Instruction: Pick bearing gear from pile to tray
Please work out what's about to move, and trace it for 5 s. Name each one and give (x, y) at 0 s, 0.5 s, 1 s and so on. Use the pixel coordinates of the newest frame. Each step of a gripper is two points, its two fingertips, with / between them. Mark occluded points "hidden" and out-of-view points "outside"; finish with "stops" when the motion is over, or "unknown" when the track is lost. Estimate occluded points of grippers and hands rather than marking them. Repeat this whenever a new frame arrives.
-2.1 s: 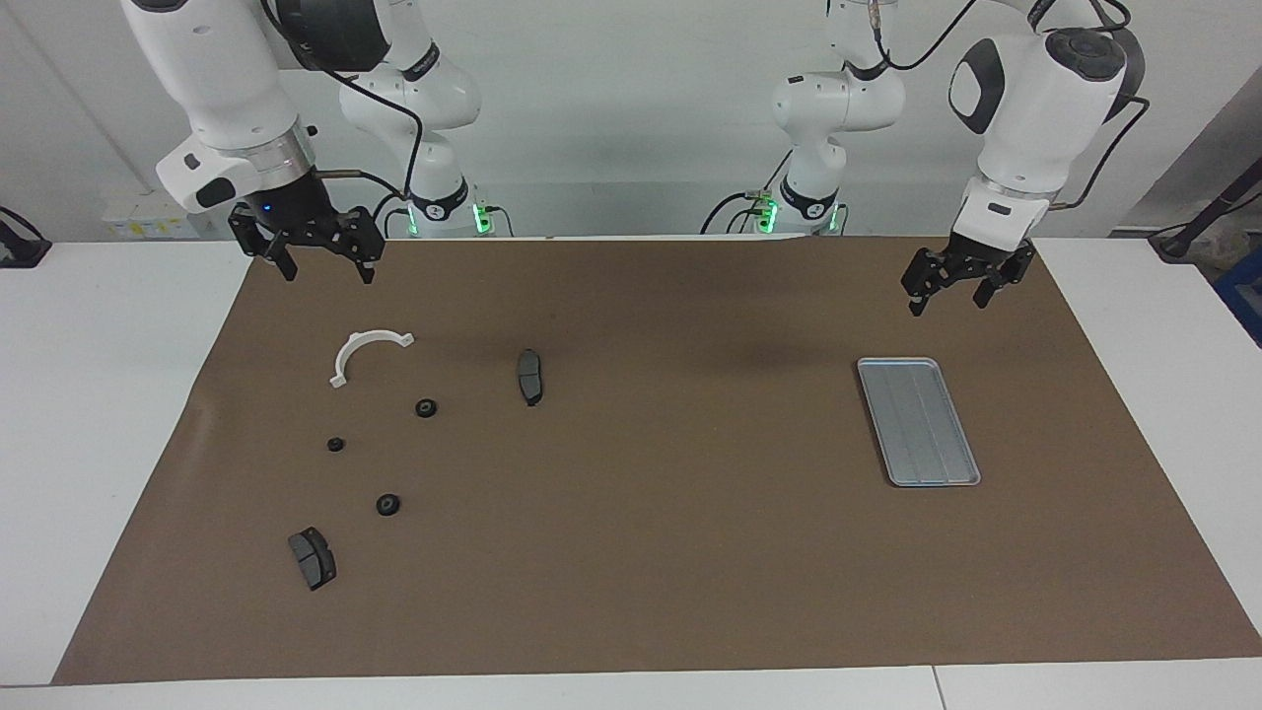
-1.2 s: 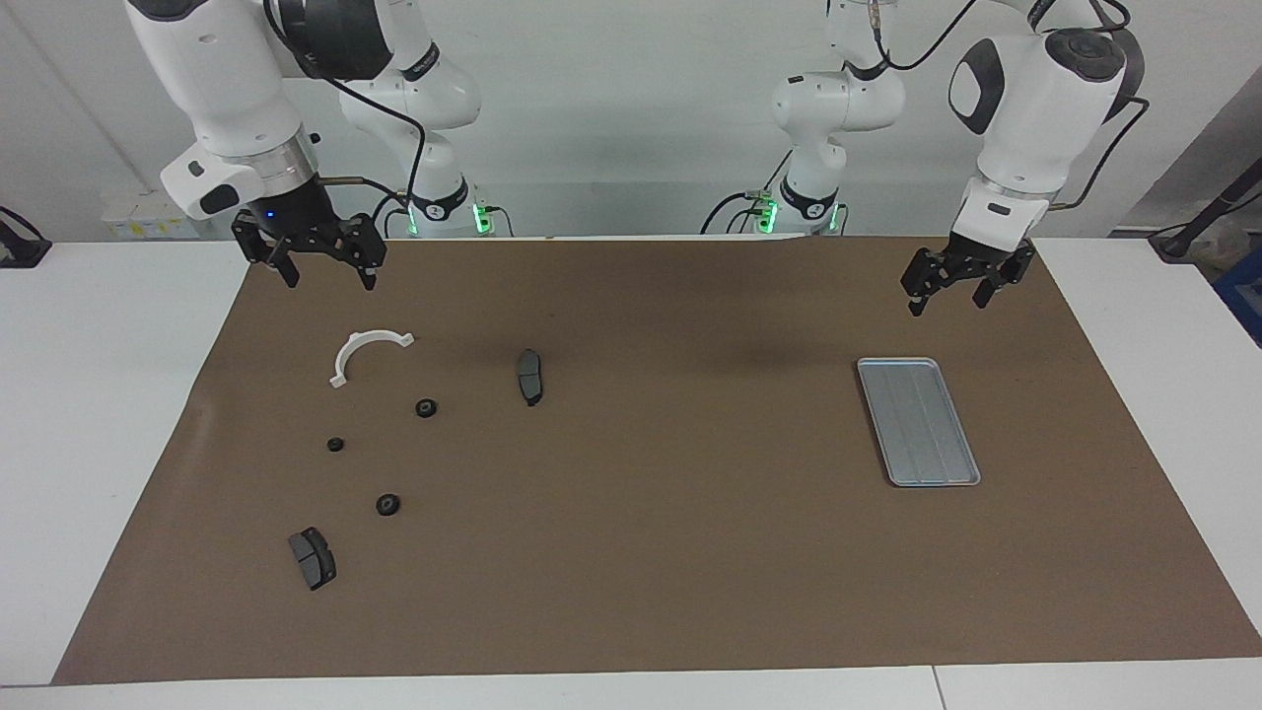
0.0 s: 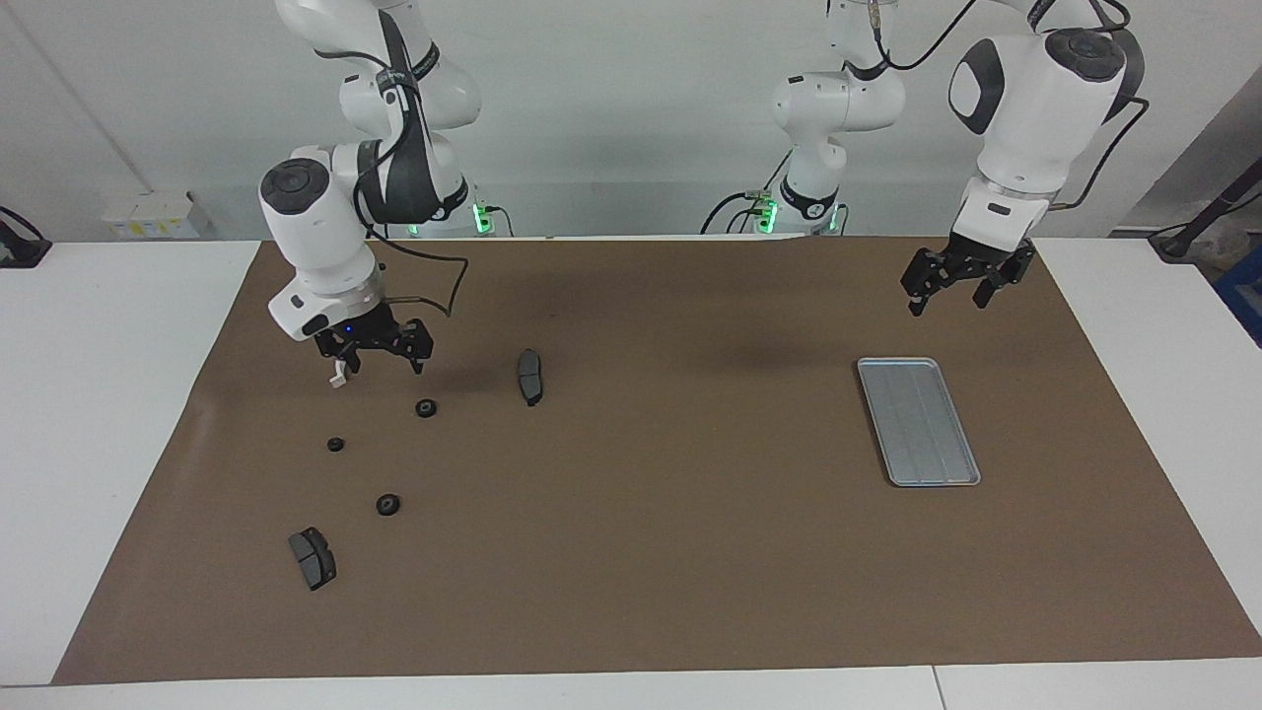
black bearing gear: (426, 408) (426, 408) (426, 408) (426, 408) (426, 408) (440, 409) (495, 408) (587, 404) (660, 406) (683, 411) (679, 414)
robot's right gripper: (358, 367)/(416, 369) (377, 401)/(431, 402) (396, 403)/(446, 404) (406, 405)/(448, 406) (412, 409)/(446, 410) (422, 413)/(441, 414) (479, 410)/(499, 412) (576, 403)/(596, 405) (656, 411)/(675, 415) (674, 413)/(693, 417) (648, 413)/(699, 422)

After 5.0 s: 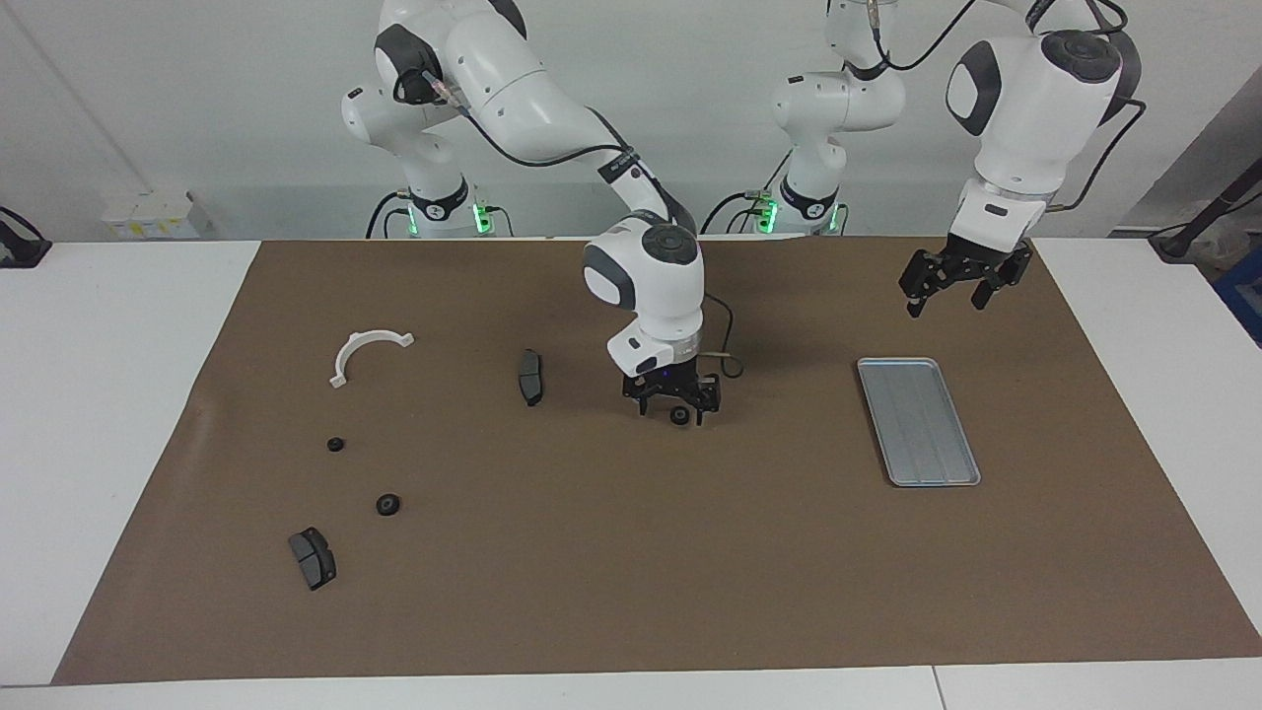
black bearing gear: (388, 505) (388, 505) (388, 505) (388, 505) (388, 505) (388, 505) (388, 505) (404, 500) (472, 473) (526, 446) (558, 433)
robot's left gripper: (917, 313)/(977, 305) (857, 332)/(917, 327) (758, 376)/(813, 371) (696, 412)/(749, 408) (665, 440)/(715, 436) (659, 432)/(702, 429) (661, 427)/(695, 424) (665, 425)/(692, 423) stops
robot's right gripper: (645, 414)/(697, 423) (568, 445)/(623, 453) (469, 472)/(528, 476) (382, 493)/(442, 492) (364, 499)/(423, 496) (359, 503)/(407, 500) (375, 506)/(397, 505) (393, 501)/(415, 498) (462, 472)/(484, 471) (517, 445)/(539, 445) (548, 432)/(570, 433)

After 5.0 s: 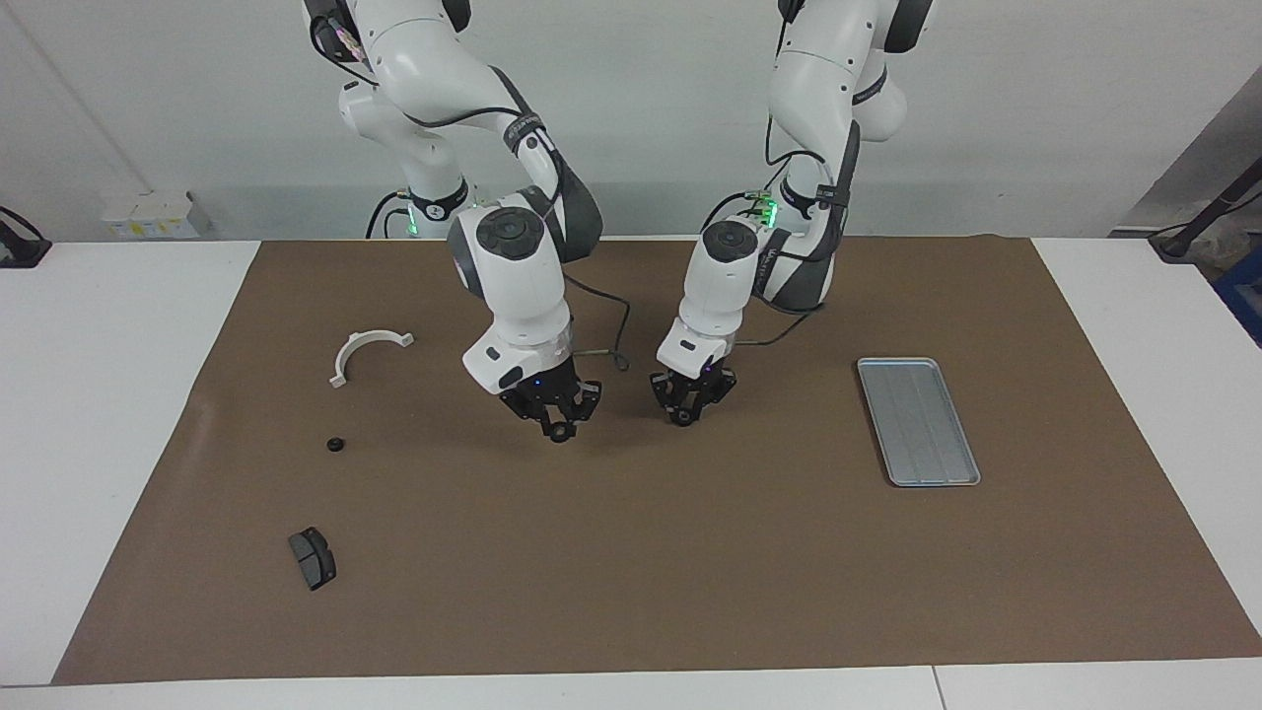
black bearing gear: (682, 416) (796, 442) (910, 442) (952, 433) (943, 436) stops
black bearing gear: (560, 432) (591, 421) (642, 409) (668, 410) stops
robot's left gripper: (675, 421)/(694, 419) (796, 452)/(814, 446) (917, 449)/(936, 445) (948, 435)/(968, 433) (936, 435)/(961, 432) (929, 444)/(968, 440) (785, 443)/(821, 435) (691, 431)/(727, 428) (660, 431)/(693, 431) (653, 422)/(684, 423) (650, 419)/(679, 420)
robot's right gripper: (548, 432)/(570, 433) (577, 420)/(598, 421) (637, 407)/(657, 409) (662, 410)/(682, 412) (627, 419)/(678, 426) (524, 431)/(582, 437) (432, 431)/(492, 432) (350, 439)/(410, 439) (309, 445)/(368, 444) (314, 450)/(361, 449) (336, 453)/(350, 453)

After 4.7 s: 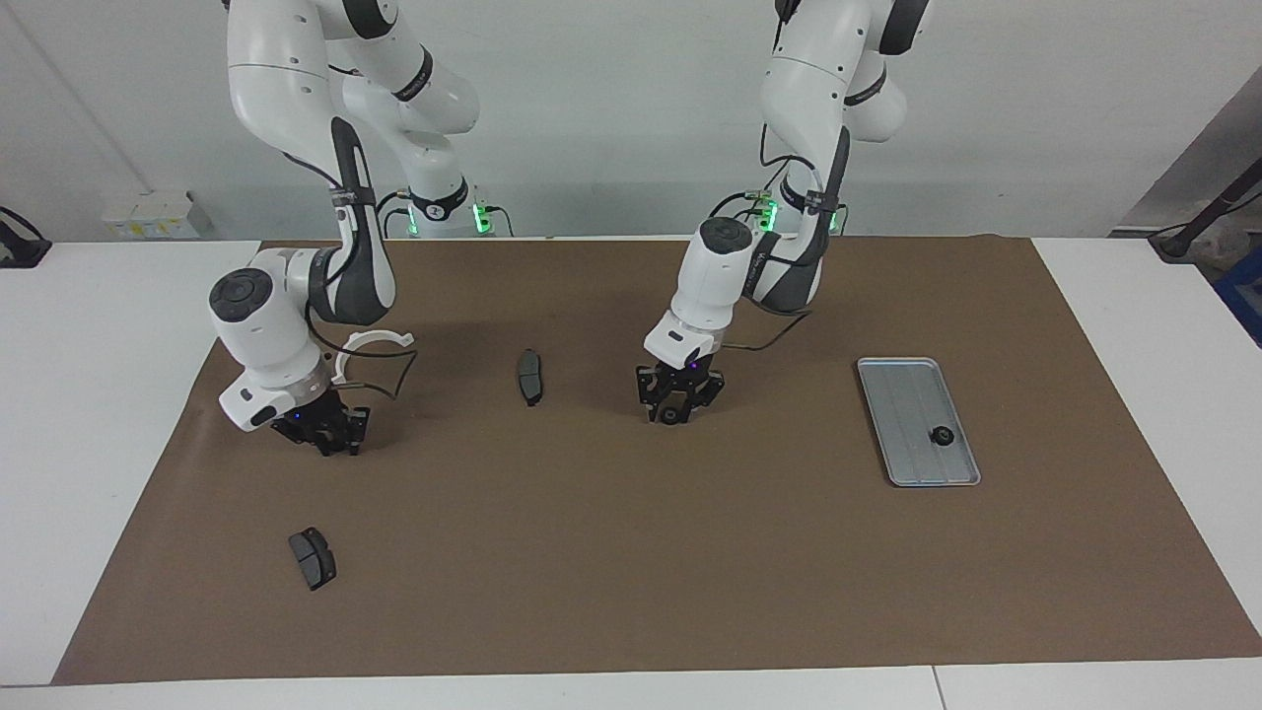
black bearing gear: (670, 416) (669, 415) (668, 413) (674, 418) (745, 438) (866, 441) (924, 410) (912, 396) stops
small black bearing gear: (335, 444) (374, 444) (435, 438) (505, 426) (559, 414) (627, 406) (659, 409) stops
robot's left gripper: (651, 421)/(681, 422) (651, 417)/(679, 418) (654, 413)/(677, 414) (656, 412)/(675, 413) (727, 445)/(746, 442) (878, 445)/(896, 441) (918, 404)/(937, 404) (915, 389)/(940, 390) (880, 401)/(932, 401) (718, 407)/(768, 406) (666, 419)/(708, 423)
robot's right gripper: (325, 451)/(354, 451) (341, 453)/(355, 453) (438, 443)/(452, 443) (485, 434)/(499, 436) (556, 416)/(569, 418) (629, 408)/(642, 411) (650, 412)/(667, 416) (592, 421)/(646, 432) (460, 397)/(522, 408) (393, 354)/(462, 360) (345, 325)/(418, 329)

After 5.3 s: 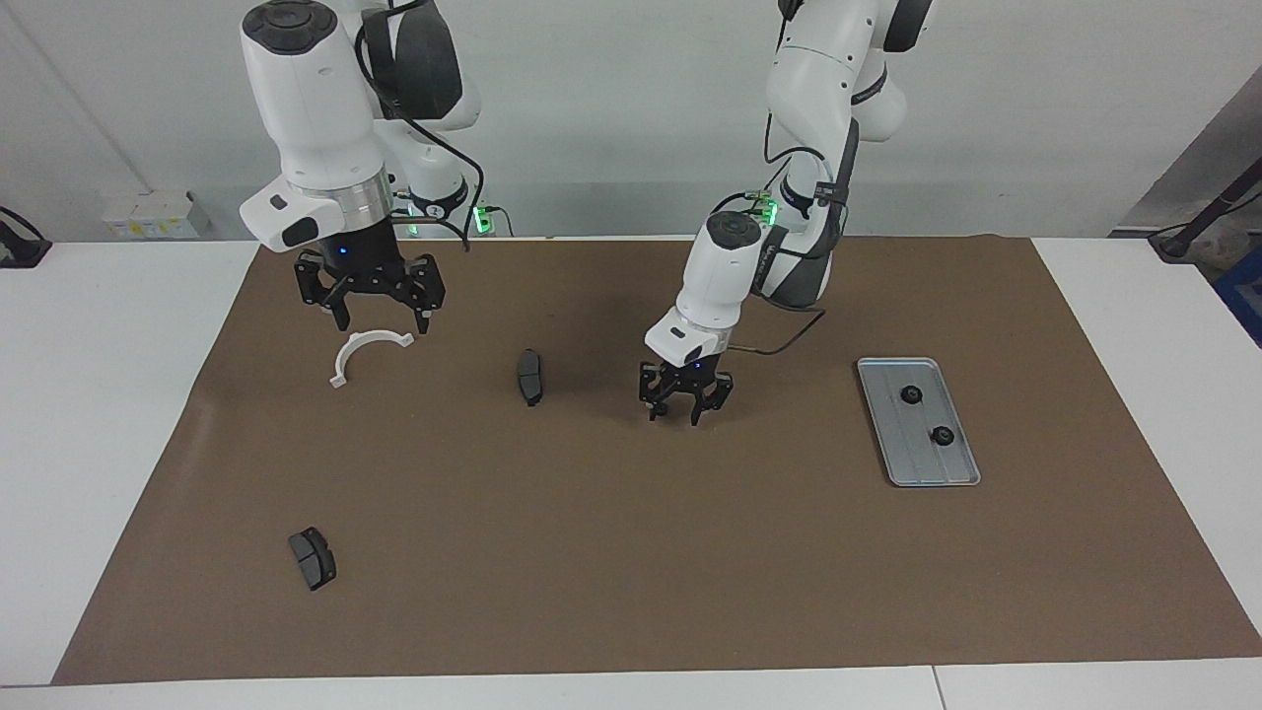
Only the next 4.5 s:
small black bearing gear: (661, 410) (661, 410) (661, 410) (657, 408) (705, 423) (832, 441) (898, 422) (896, 420) (907, 412) (907, 412)
robot's left gripper: (652, 420)/(691, 424) (640, 409)/(673, 414) (645, 408)/(670, 411) (648, 407)/(663, 409) (681, 424)/(694, 425) (835, 440)/(847, 437) (901, 416)/(914, 414) (890, 414)/(921, 410) (895, 398)/(951, 394) (910, 325)/(971, 322)
robot's right gripper: (346, 324)/(419, 328) (339, 313)/(411, 318) (311, 281)/(384, 284) (310, 281)/(381, 284) (315, 286)/(385, 289) stops

